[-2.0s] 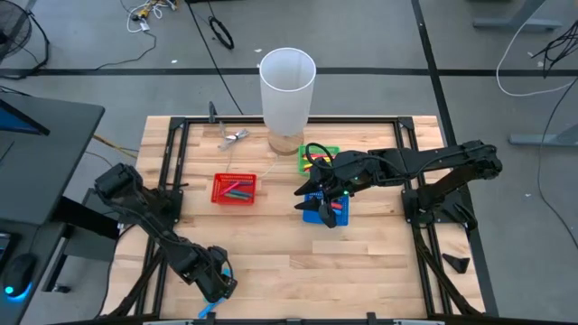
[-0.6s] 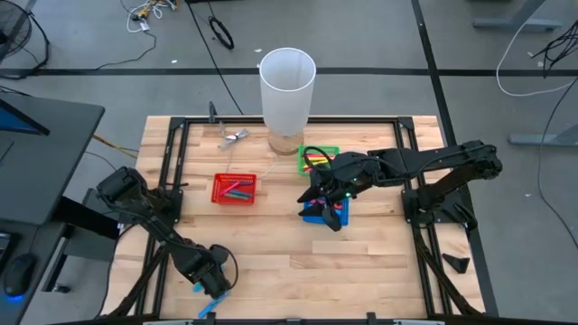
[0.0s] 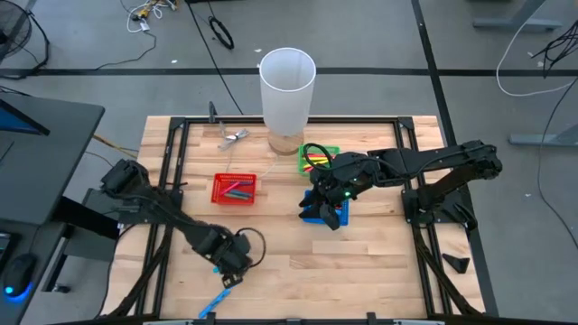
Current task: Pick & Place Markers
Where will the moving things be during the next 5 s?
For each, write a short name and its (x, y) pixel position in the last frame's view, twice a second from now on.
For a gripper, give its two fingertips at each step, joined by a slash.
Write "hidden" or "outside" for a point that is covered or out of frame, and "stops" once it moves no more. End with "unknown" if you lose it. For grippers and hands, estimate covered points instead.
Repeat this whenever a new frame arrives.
blue marker: (230, 262) hidden hidden (273, 170) (277, 173) (281, 179) (283, 179) (284, 177) (293, 178) (306, 181) (315, 183)
robot's left gripper: (228, 262)/(229, 266) (251, 232)/(251, 236) (272, 189)/(272, 193) (273, 164)/(273, 168) (280, 172)/(279, 175) (285, 178)/(284, 180) (286, 179)/(285, 181) (281, 178)/(283, 189) (283, 185)/(291, 203) (275, 193)/(282, 212) (264, 204)/(270, 221)
robot's right gripper: (299, 216)/(299, 206) (308, 220)/(310, 211) (310, 219)/(314, 212) (295, 209)/(299, 206) (289, 197)/(293, 197) (289, 199)/(292, 200) (290, 198)/(291, 198) (289, 195)/(290, 195) (300, 195)/(301, 194) (323, 194)/(324, 192) (346, 188)/(346, 185)

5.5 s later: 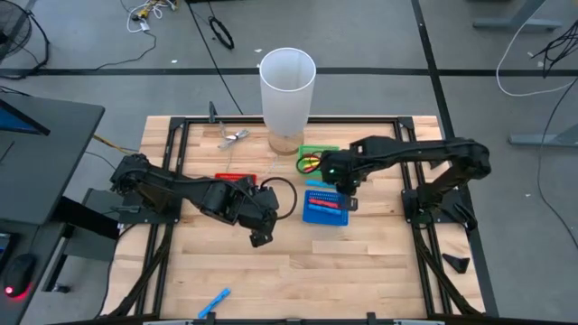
blue marker: (324, 185) hidden (322, 206) (322, 214) (322, 217) stops
robot's left gripper: (264, 201)/(270, 219) (264, 201)/(269, 219) (264, 201)/(269, 219) (264, 201)/(269, 219) (263, 201)/(268, 219) (259, 199)/(265, 217) (238, 219)/(249, 233) (227, 239)/(240, 251) (203, 278)/(217, 292) (196, 294)/(209, 308) (207, 296)/(218, 311)
robot's right gripper: (339, 190)/(339, 187) (336, 200)/(336, 197) (336, 213)/(336, 210) (336, 218)/(336, 214) (336, 223)/(336, 207) (328, 216)/(329, 200) (320, 213)/(320, 197) stops

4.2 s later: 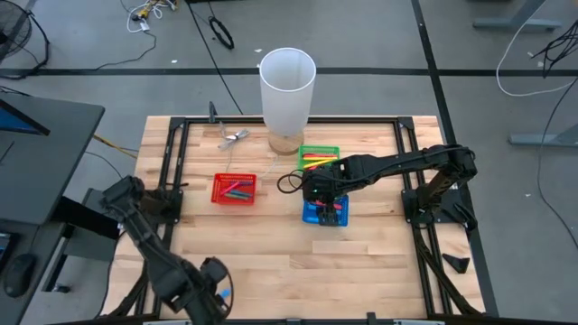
blue marker: (214, 303) hidden hidden hidden hidden hidden hidden hidden (247, 219) (249, 208) (249, 203)
robot's left gripper: (200, 290)/(213, 304) (199, 296)/(211, 311) (209, 295)/(219, 311) (210, 295)/(219, 310) (212, 303)/(218, 315) (213, 304)/(215, 307) (215, 282)/(217, 286) (234, 252)/(236, 256) (250, 221)/(253, 224) (254, 203)/(255, 207) (253, 205)/(253, 209)
robot's right gripper: (316, 212)/(315, 195) (315, 212)/(316, 195) (315, 212)/(316, 195) (316, 212)/(317, 195) (317, 212)/(317, 195) (317, 212)/(319, 196) (325, 217)/(325, 201) (325, 220)/(326, 205) (302, 219)/(307, 205) (285, 226)/(292, 217) (279, 235)/(284, 234)

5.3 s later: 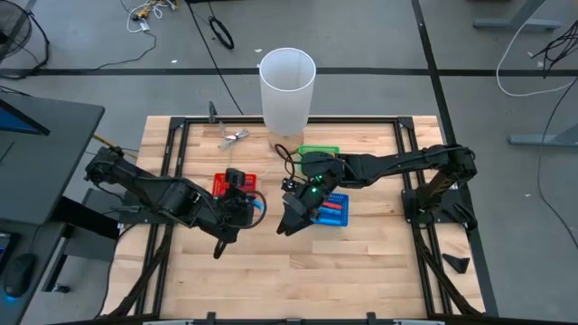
blue marker: (249, 201) (256, 202) (264, 203) (267, 201) (273, 202) (290, 196) (313, 186) (324, 183) (322, 188) (323, 197) (324, 206)
robot's left gripper: (255, 198)/(254, 202) (264, 196)/(263, 200) (271, 199)/(270, 203) (272, 196)/(271, 200) (270, 195)/(270, 203) (263, 198)/(266, 212) stops
robot's right gripper: (277, 232)/(285, 234) (270, 213)/(279, 218) (268, 206)/(277, 212) (271, 207)/(274, 209) (273, 208)/(275, 209) (300, 203)/(302, 202) (327, 191)/(328, 188) (339, 187)/(340, 184) (335, 194)/(335, 190) (337, 206)/(337, 203) (336, 213)/(337, 210)

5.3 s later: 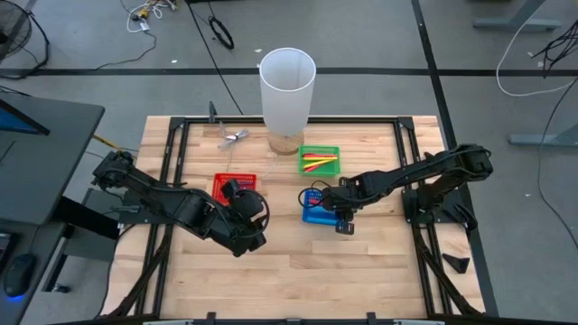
robot's left gripper: (262, 201)/(269, 214) (262, 201)/(268, 214) (260, 189)/(266, 202) (263, 186)/(270, 199) (249, 208)/(249, 224) (221, 201)/(217, 215) (210, 206)/(202, 218) (212, 209)/(204, 221) (213, 208)/(206, 220) (215, 205)/(210, 217) (217, 205)/(213, 217)
robot's right gripper: (336, 214)/(337, 209) (337, 217)/(337, 209) (325, 212)/(326, 204) (323, 192)/(321, 184) (335, 199)/(331, 189) (358, 205)/(354, 196) (365, 204)/(363, 196) (369, 202)/(366, 193) (376, 198)/(374, 188) stops

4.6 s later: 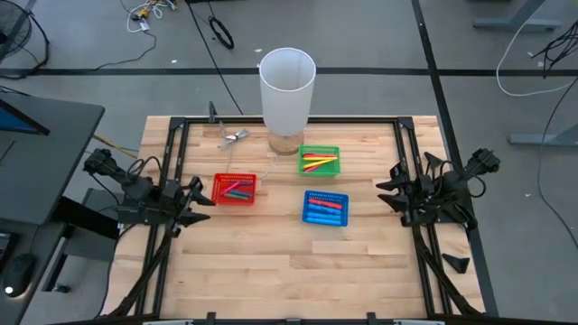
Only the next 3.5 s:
robot's left gripper: (215, 205)/(210, 217) (219, 203)/(215, 215) (221, 197)/(220, 208) stops
robot's right gripper: (378, 195)/(376, 186) (377, 194)/(376, 185) (366, 190)/(366, 182) stops

